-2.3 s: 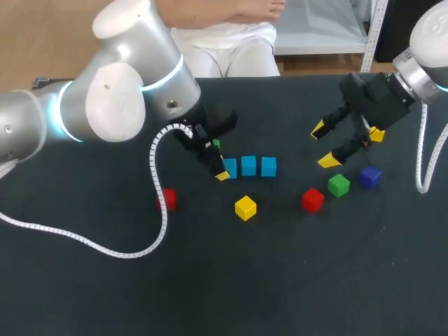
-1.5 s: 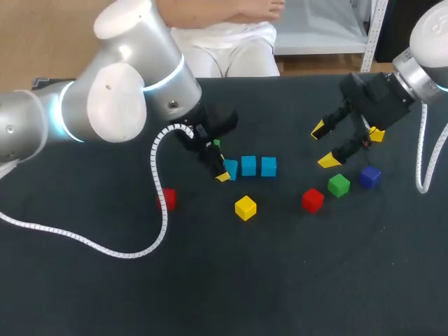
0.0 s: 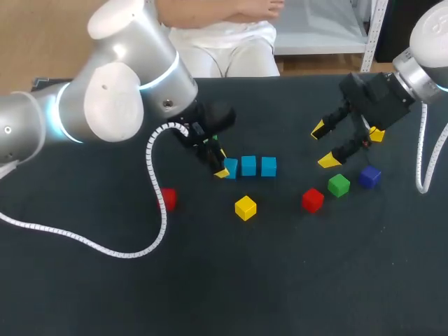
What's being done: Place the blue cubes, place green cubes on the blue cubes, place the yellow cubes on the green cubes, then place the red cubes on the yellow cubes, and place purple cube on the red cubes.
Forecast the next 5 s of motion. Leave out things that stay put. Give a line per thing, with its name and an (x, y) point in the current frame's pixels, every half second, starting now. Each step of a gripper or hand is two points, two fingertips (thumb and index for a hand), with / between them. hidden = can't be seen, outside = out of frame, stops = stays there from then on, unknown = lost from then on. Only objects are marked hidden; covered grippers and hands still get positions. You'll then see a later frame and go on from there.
robot's left gripper: (222, 162)/(224, 174) (222, 164)/(224, 173) (219, 164)/(221, 173) (220, 162)/(222, 171) (220, 163)/(223, 172) (221, 164)/(224, 173) (220, 164)/(223, 173) (221, 163)/(223, 172) (218, 157)/(225, 180) (214, 148)/(220, 176) (193, 154)/(202, 186)

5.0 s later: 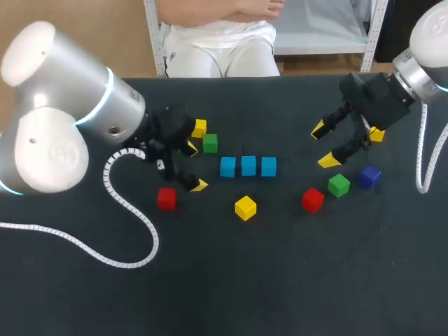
robot's left gripper: (193, 154)/(202, 186) (208, 144)/(207, 178) (218, 140)/(213, 172) (222, 148)/(217, 177) (226, 148)/(221, 175) (225, 151)/(220, 177) (227, 154)/(223, 176) (226, 160)/(224, 172) (227, 161)/(227, 169) (224, 164)/(224, 172) (223, 163)/(224, 172)

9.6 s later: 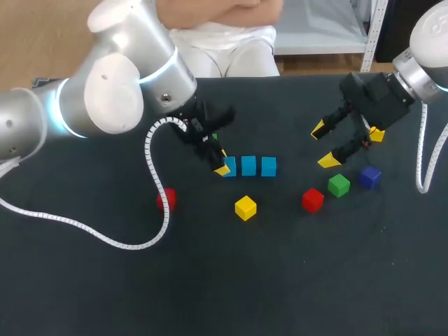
robot's left gripper: (224, 163)/(225, 172) (225, 162)/(225, 171) (225, 162)/(226, 171) (225, 162)/(226, 170) (223, 153)/(226, 177) (219, 142)/(219, 169) (201, 140)/(201, 169) (197, 142)/(197, 173) (187, 139)/(186, 170) (193, 129)/(190, 160) (200, 128)/(196, 156)

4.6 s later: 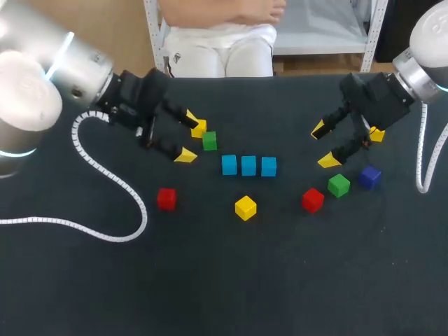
hand on the left: outside outside outside outside outside outside outside (242, 10)/(238, 25) (315, 3)/(310, 8) (359, 13)/(348, 35) (333, 34)/(326, 36)
hand on the right: (277, 1)/(286, 3) (277, 1)/(286, 4) (277, 1)/(287, 4) (277, 1)/(286, 4) (277, 1)/(287, 3) (277, 1)/(286, 3) (270, 1)/(277, 3) (297, 48)/(303, 55) (332, 8)/(339, 14) (349, 43)/(353, 49) (329, 59)/(334, 63)
robot's right gripper: (321, 164)/(315, 137) (321, 164)/(315, 137) (321, 164)/(315, 137) (322, 164)/(315, 138) (334, 171)/(323, 141) (360, 192)/(341, 159) (365, 196)/(342, 164) (356, 197)/(332, 166) (352, 195)/(333, 171) (346, 191)/(336, 179) (348, 190)/(341, 180)

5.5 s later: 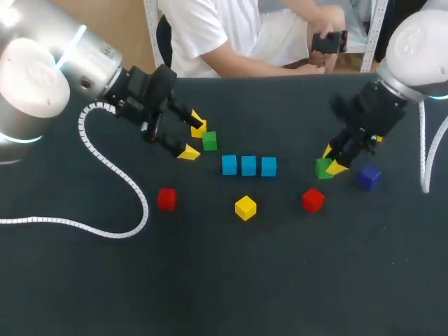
green cube: (325, 169) (318, 165) (311, 161) (305, 158) (297, 159) (283, 163) (263, 158) (265, 159) (262, 157) stops
hand on the left: (323, 36)/(317, 38) (344, 30)/(342, 29) (365, 23)/(366, 20) (386, 17)/(391, 10) (382, 15)/(387, 10) (375, 11)/(379, 6) outside outside outside outside outside
robot's right gripper: (329, 171)/(326, 162) (317, 162)/(315, 152) (310, 159)/(308, 149) (309, 162)/(307, 151) (308, 163)/(305, 152) (290, 166)/(289, 156) (268, 162)/(267, 152) (269, 163)/(269, 153) (265, 161)/(265, 151) stops

